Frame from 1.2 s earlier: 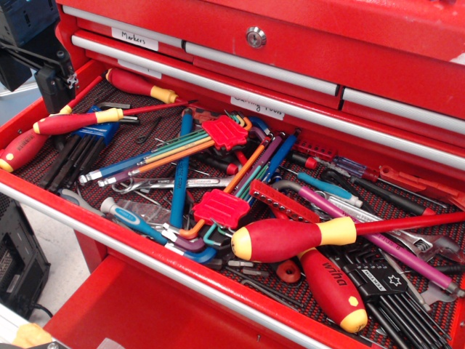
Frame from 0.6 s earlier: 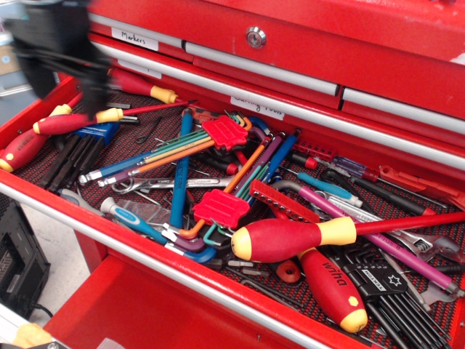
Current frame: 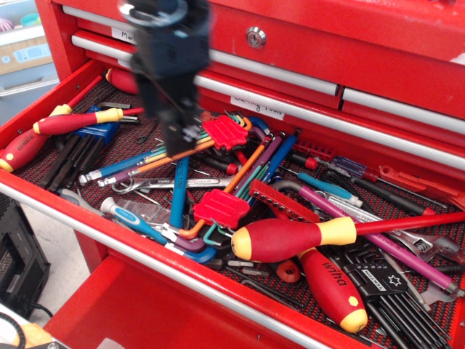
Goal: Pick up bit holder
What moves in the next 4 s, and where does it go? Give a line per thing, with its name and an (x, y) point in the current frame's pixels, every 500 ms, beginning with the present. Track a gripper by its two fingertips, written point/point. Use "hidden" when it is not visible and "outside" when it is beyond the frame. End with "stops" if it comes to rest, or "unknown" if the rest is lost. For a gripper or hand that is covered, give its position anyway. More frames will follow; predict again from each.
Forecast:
red bit holder: (284, 203) (284, 203) (284, 203) (284, 203) (285, 203) (282, 202) (275, 198) (240, 150) (215, 95)
black robot gripper: (177, 156)/(152, 121) (220, 186)/(228, 157) (245, 201)/(258, 173) (254, 203)/(262, 179) (261, 205)/(265, 185) (259, 201)/(262, 184) (251, 191)/(254, 178) (222, 128)/(225, 117) (198, 68)/(202, 59)

